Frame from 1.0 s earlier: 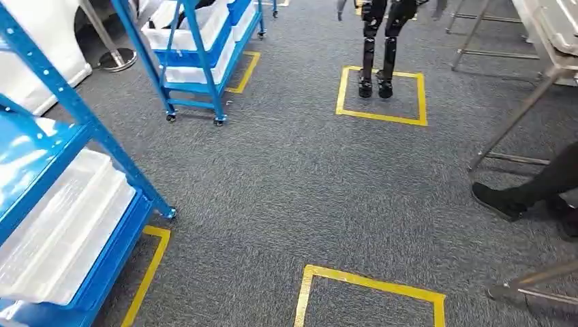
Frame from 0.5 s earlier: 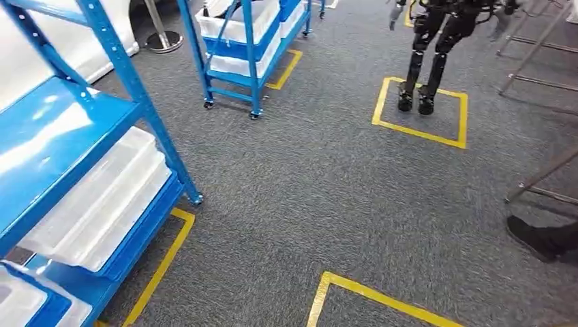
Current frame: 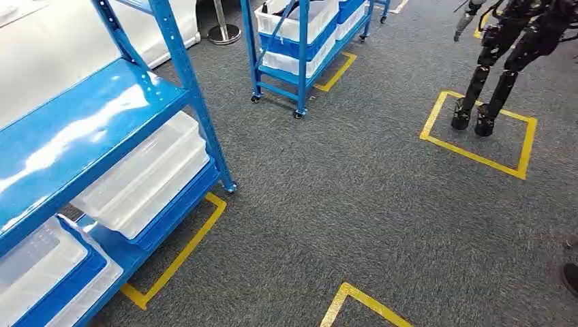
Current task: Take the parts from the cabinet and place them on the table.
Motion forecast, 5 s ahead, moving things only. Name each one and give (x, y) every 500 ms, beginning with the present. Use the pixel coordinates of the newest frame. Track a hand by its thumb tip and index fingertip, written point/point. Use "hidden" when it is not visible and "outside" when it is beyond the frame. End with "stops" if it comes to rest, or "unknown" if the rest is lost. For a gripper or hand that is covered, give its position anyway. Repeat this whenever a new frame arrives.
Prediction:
left robot hand: (461, 33)/(455, 42) (511, 54)/(502, 64) outside outside outside outside outside outside outside outside outside

